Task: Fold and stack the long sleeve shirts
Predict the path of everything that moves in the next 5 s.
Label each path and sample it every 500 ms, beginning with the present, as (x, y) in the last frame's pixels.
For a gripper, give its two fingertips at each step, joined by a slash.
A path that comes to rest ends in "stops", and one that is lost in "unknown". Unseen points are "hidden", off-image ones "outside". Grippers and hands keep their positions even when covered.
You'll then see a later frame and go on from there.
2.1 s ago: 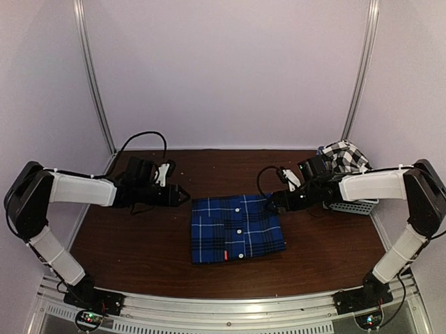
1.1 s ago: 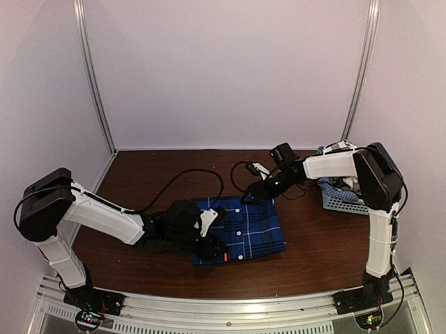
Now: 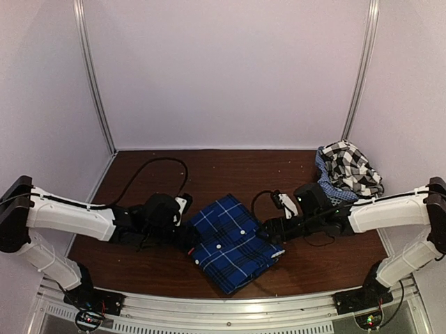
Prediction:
blue plaid shirt: (230, 244) (230, 244) (230, 244) (231, 247) (282, 197) (308, 199) (274, 220) (253, 232) stops
left gripper: (195, 244)/(197, 237) (191, 256)/(191, 250) (196, 259)/(196, 254) (198, 257)/(198, 253) (186, 232)/(186, 229) (174, 224)/(174, 221) (169, 222)/(169, 219) (174, 221)/(174, 218) (185, 221)/(185, 218) stops
right gripper: (259, 237)/(256, 232) (248, 223)/(247, 219) (243, 232)/(241, 228) (242, 237)/(241, 233) (285, 187)/(284, 183) (295, 191)/(292, 188) (241, 237)/(238, 234) (231, 241)/(226, 236) (244, 223)/(239, 216) (234, 232)/(227, 225) (234, 233)/(229, 228)

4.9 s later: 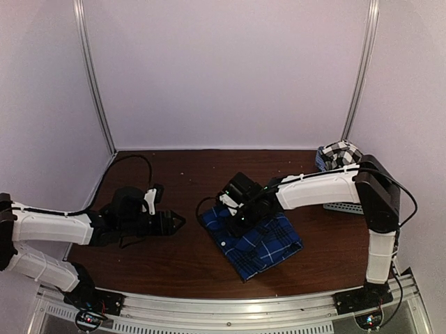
blue plaid shirt: (252, 234) (250, 236) (246, 242) (247, 242) (249, 241) (240, 242) (232, 240) (229, 239) (202, 235) stops
left gripper: (185, 222)/(185, 219) (185, 223)/(185, 220) (185, 223)/(185, 221) (197, 235)/(196, 231) (211, 240)/(211, 236) (211, 214)/(211, 211) (191, 199)/(191, 196) (175, 199)/(175, 197) (161, 203)/(161, 200) (155, 231)/(155, 227) (164, 243)/(163, 238)
right gripper: (234, 234)/(229, 229) (232, 236)/(227, 232) (225, 254)/(221, 249) (242, 243)/(237, 237) (273, 245)/(270, 240) (253, 269)/(251, 262) (248, 251)/(246, 245) (246, 272)/(244, 267) (182, 280)/(179, 275) (212, 239)/(208, 233) (237, 228)/(235, 223)

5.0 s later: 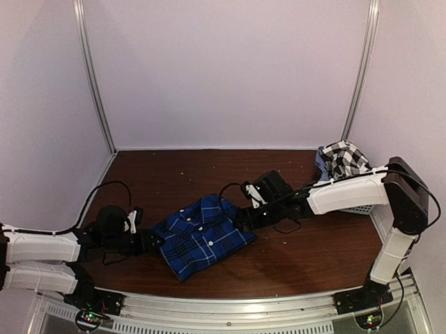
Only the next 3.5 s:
blue plaid shirt: (203, 236) (205, 233) (208, 229) (210, 227) stops
left gripper: (164, 244)/(162, 239) (172, 235)/(171, 231) (179, 222)/(178, 217) (187, 222)/(186, 217) (189, 246)/(189, 241) (187, 239)/(186, 233) (154, 185)/(155, 179) (142, 171)/(143, 165)
right gripper: (236, 227)/(234, 221) (241, 238)/(239, 234) (242, 237)/(240, 232) (235, 237)/(233, 231) (233, 248)/(232, 243) (243, 238)/(241, 233) (285, 198)/(281, 188) (299, 181)/(296, 172)

